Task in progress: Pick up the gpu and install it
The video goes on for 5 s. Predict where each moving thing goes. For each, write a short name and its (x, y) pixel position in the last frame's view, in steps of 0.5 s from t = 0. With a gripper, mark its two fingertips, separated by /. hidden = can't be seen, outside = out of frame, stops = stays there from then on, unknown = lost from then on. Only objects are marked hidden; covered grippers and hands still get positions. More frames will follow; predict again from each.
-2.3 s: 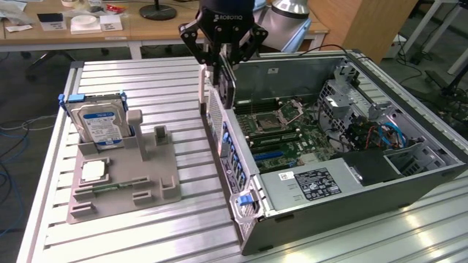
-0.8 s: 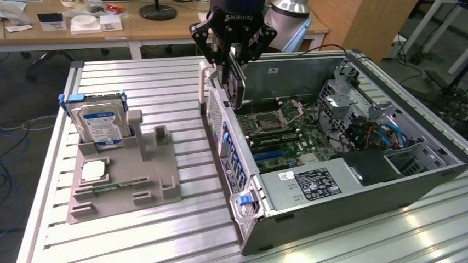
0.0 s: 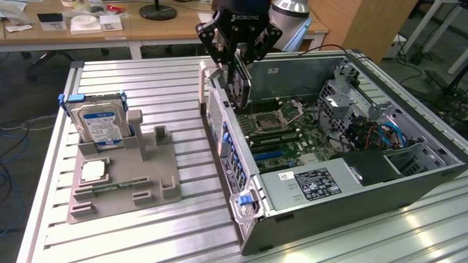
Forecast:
graphics card with fan: (241, 76) (245, 76) (248, 75) (251, 75) (254, 74) (258, 74) (261, 74) (264, 73) (267, 73) (269, 72) (272, 72)
gripper: (238, 81)/(228, 82) (241, 81)/(231, 82) (244, 81)/(235, 82) (247, 81)/(238, 81) (251, 80)/(241, 81) (254, 80)/(244, 81) (257, 80)/(247, 80) (260, 79)/(251, 80) (263, 79)/(253, 80) (265, 79)/(256, 80) (268, 79)/(259, 79)

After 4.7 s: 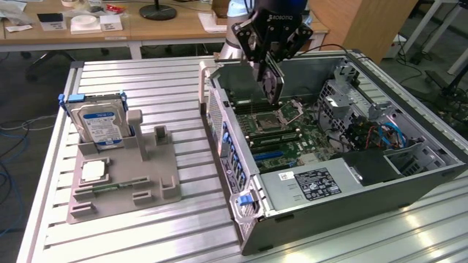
graphics card with fan: (271, 72) (273, 72) (276, 72) (279, 72) (282, 71) (284, 71) (287, 71) (290, 70) (293, 70) (296, 70) (299, 69)
gripper: (267, 79)/(257, 80) (270, 79)/(261, 79) (272, 78)/(263, 79) (275, 78)/(266, 79) (277, 78)/(268, 79) (280, 78)/(271, 78) (283, 77)/(274, 78) (286, 77)/(277, 78) (289, 77)/(280, 78) (292, 77)/(283, 77) (295, 76)/(286, 77)

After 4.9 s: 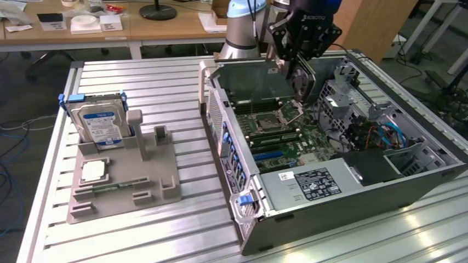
graphics card with fan: (298, 69) (301, 69) (304, 69) (307, 69) (309, 69) (312, 68) (315, 68) stops
gripper: (294, 76)/(285, 77) (297, 76)/(289, 77) (300, 76)/(292, 77) (303, 76)/(295, 76) (306, 75)/(298, 76) (309, 75)/(301, 76) (313, 75)/(305, 76) (316, 75)/(308, 75) stops

